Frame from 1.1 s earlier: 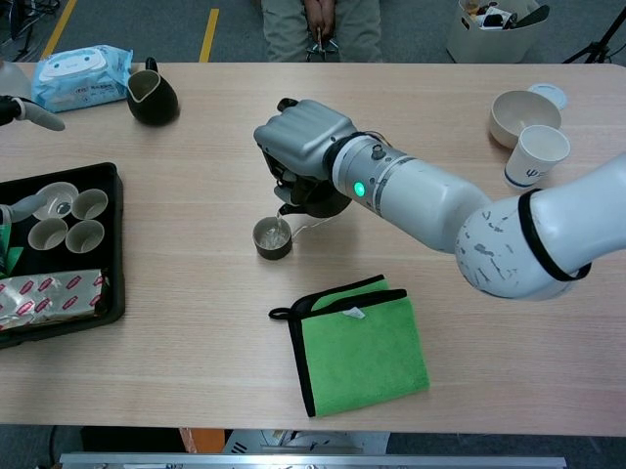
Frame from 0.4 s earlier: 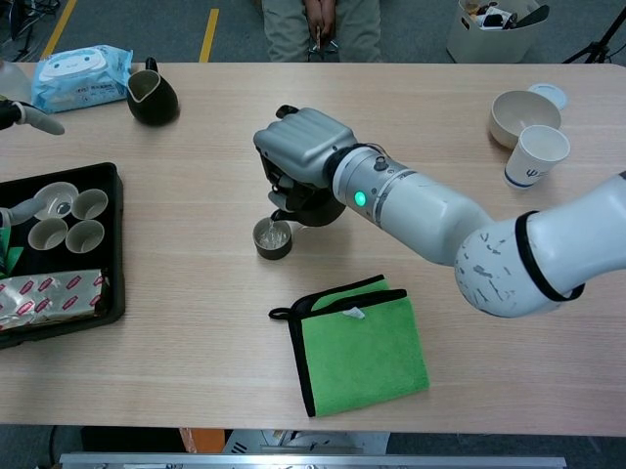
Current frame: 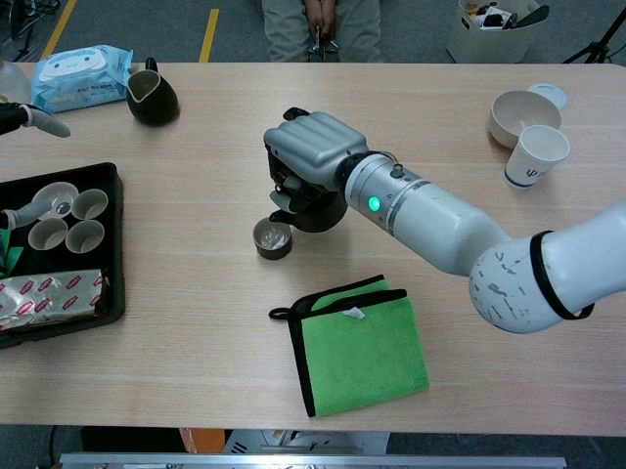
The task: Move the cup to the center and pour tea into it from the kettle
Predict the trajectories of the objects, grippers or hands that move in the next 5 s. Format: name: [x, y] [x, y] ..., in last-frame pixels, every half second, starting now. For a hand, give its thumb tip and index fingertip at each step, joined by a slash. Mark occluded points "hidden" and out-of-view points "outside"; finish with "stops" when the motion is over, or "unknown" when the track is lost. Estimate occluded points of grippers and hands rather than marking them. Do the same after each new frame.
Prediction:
black kettle with handle: [312, 189] [340, 167] [379, 158] [376, 171] [368, 179] [367, 183] [368, 185] [369, 188] [372, 191] stops
left robot hand: [50, 204]/[68, 135] [55, 205]/[74, 136] [54, 212]/[74, 142] [48, 217]/[69, 147] [45, 219]/[66, 151] [48, 222]/[68, 154] [51, 223]/[72, 154] [54, 223]/[75, 154] [58, 223]/[79, 155] [62, 224]/[84, 157] [63, 224]/[85, 157]
right robot hand: [272, 194]/[288, 183] [306, 161]/[327, 151] [350, 149]/[372, 143] [347, 163]/[369, 156] [340, 171]/[361, 165] [341, 177]/[359, 170] [343, 180]/[357, 169] [346, 184]/[354, 164] [352, 194]/[349, 144] [349, 203]/[346, 133] [350, 206]/[342, 129]

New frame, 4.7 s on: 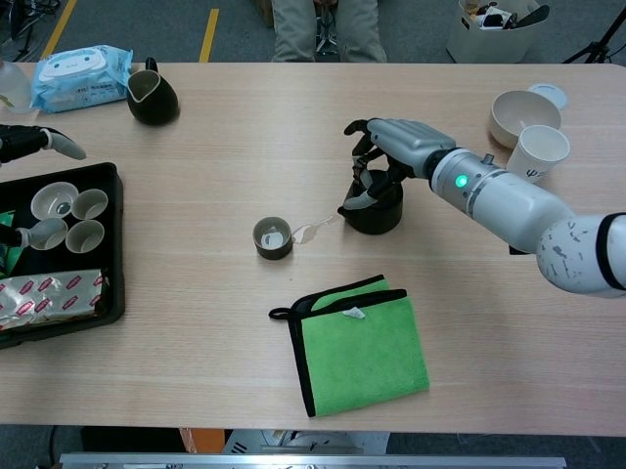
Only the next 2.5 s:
left robot hand: [63, 224]/[85, 157] [63, 224]/[85, 156] [59, 218]/[80, 150] [45, 204]/[65, 135] [18, 176]/[26, 100] outside
right robot hand: [344, 205]/[345, 133] [354, 206]/[339, 127] [390, 183]/[362, 88] [484, 135]/[467, 21] outside outside

